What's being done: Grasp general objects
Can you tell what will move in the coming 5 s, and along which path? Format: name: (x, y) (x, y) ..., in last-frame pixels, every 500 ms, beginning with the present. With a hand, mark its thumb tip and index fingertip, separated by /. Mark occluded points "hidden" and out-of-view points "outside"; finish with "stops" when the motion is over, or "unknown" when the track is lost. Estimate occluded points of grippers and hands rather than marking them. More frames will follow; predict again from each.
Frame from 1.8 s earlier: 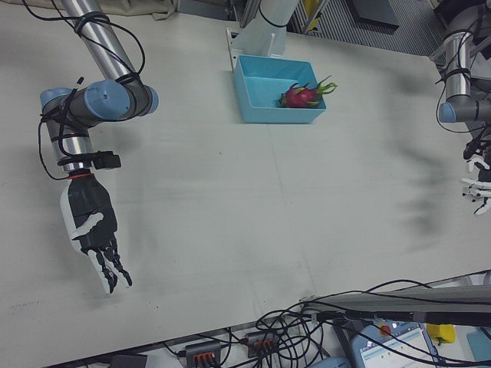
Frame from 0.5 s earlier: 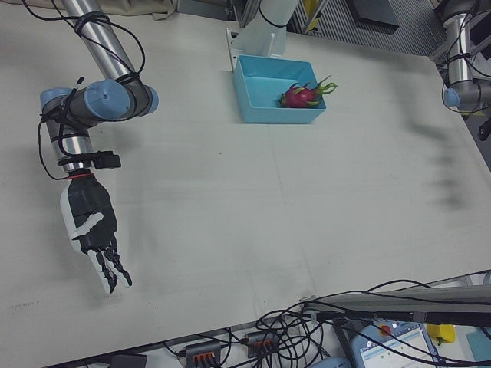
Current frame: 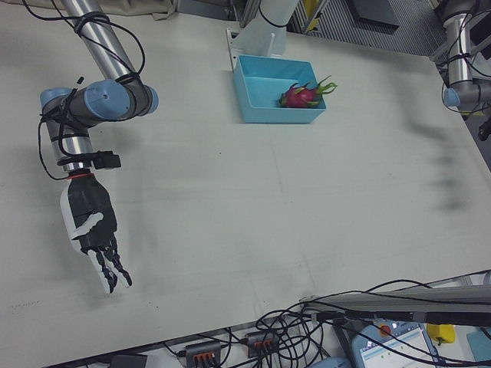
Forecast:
dragon fruit: (305, 96) (305, 96) (305, 96) (327, 111) (367, 138) (407, 164) (424, 180) (421, 187) (418, 194) stops
metal reacher tool: hidden hidden (410, 209) (416, 216) (427, 228) (438, 240) hidden hidden hidden hidden hidden

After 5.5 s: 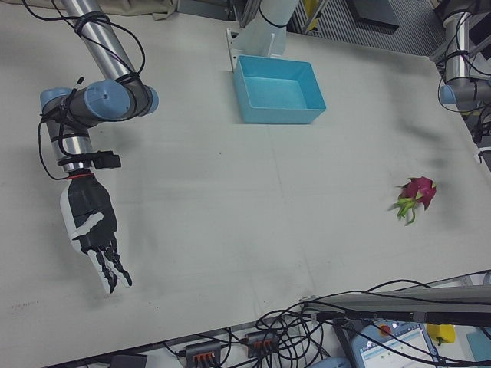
right hand: (480, 162)/(489, 198) (463, 164)/(476, 200) (447, 167)/(461, 202) (430, 169)/(445, 205) (430, 170)/(444, 204) (416, 171)/(432, 201) (401, 171)/(419, 201) (389, 171)/(408, 203) (394, 174)/(416, 207) (399, 177)/(423, 210) (407, 181)/(428, 212)

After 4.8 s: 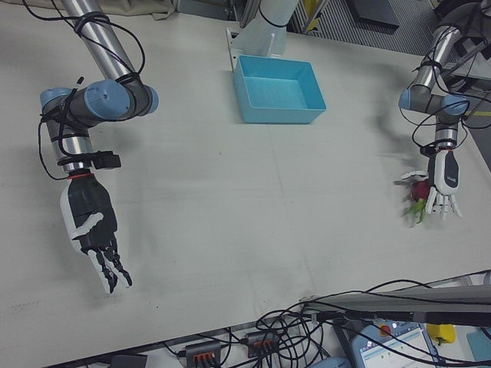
dragon fruit: (423, 195) (423, 195) (421, 184) (418, 170) (414, 152) (408, 129) (397, 105) (353, 82) (326, 70) (314, 70) (297, 83)
metal reacher tool: hidden hidden hidden hidden hidden hidden hidden (469, 346) (461, 332) (447, 309) (448, 310)
right hand: (402, 178)/(427, 212) (412, 185)/(428, 212) (414, 175)/(423, 199) (414, 160)/(416, 182) (410, 143)/(411, 160) (400, 121)/(410, 127) (386, 99)/(404, 95) (345, 73)/(363, 74) (320, 60)/(335, 63) (310, 59)/(321, 63) (326, 53)/(313, 67)

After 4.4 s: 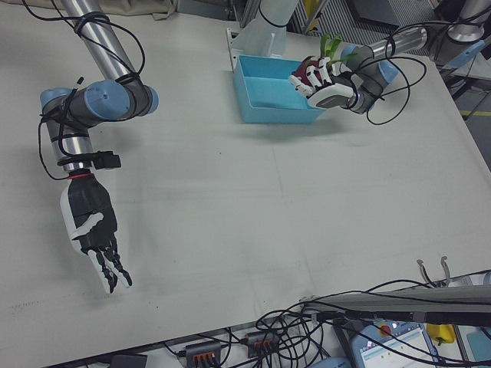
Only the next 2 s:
dragon fruit: (315, 69) (299, 82) (282, 94) (278, 97) (278, 97)
right hand: (308, 59)/(321, 63) (325, 54)/(314, 66) (341, 49)/(306, 70) (371, 88)/(345, 109) (405, 140)/(396, 159)

